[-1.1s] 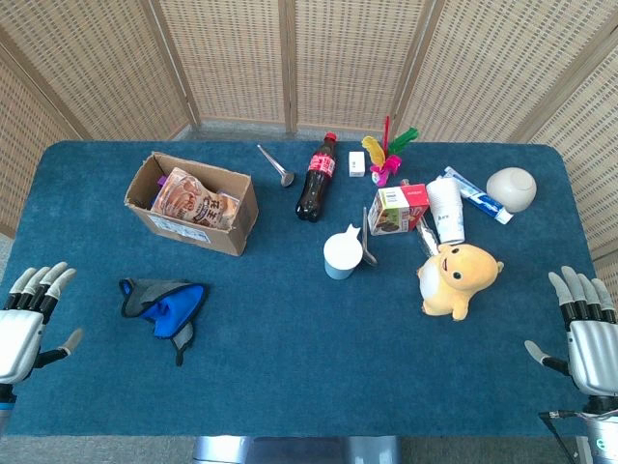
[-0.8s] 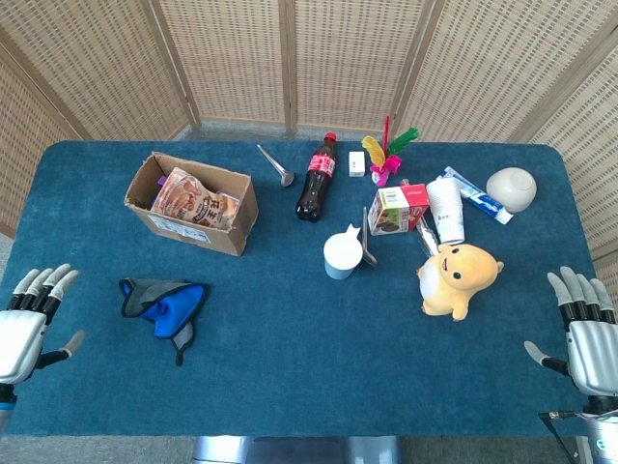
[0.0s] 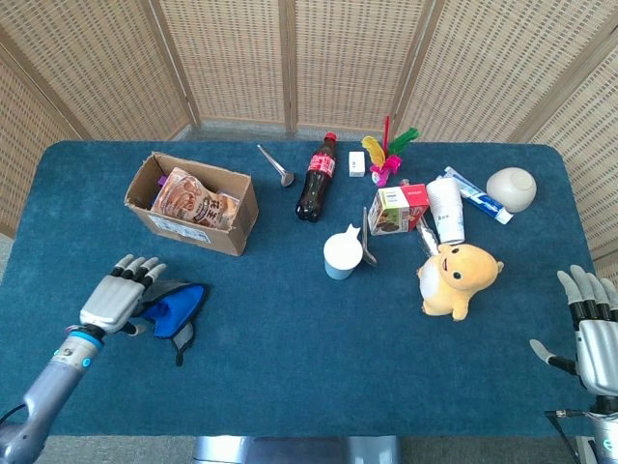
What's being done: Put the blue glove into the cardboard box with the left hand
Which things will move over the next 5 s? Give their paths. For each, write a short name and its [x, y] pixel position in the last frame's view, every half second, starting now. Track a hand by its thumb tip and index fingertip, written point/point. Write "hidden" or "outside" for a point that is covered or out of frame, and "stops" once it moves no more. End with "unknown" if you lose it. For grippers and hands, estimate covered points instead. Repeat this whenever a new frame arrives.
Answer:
blue and grey glove: [167, 307] [166, 314] [151, 269] [141, 205] [160, 185] [165, 187] [160, 190] [168, 199] [179, 201] [181, 193] [181, 191]
left robot hand: [144, 329]/[164, 266] [158, 324]/[178, 297] [141, 276]/[156, 246] [129, 209]/[142, 175] [148, 187]/[157, 155] [153, 185]/[160, 136] [148, 184]/[152, 109] [156, 192]/[152, 121] [170, 191]/[166, 118] [169, 173]/[166, 93] [159, 172]/[154, 90]
right robot hand: [532, 341]/[559, 273] [537, 340]/[567, 271] [535, 341]/[564, 272] [534, 341]/[562, 272] [534, 340]/[561, 271] [532, 340]/[558, 271] [529, 341]/[553, 272] [527, 341]/[550, 273] [524, 342]/[546, 274] stops

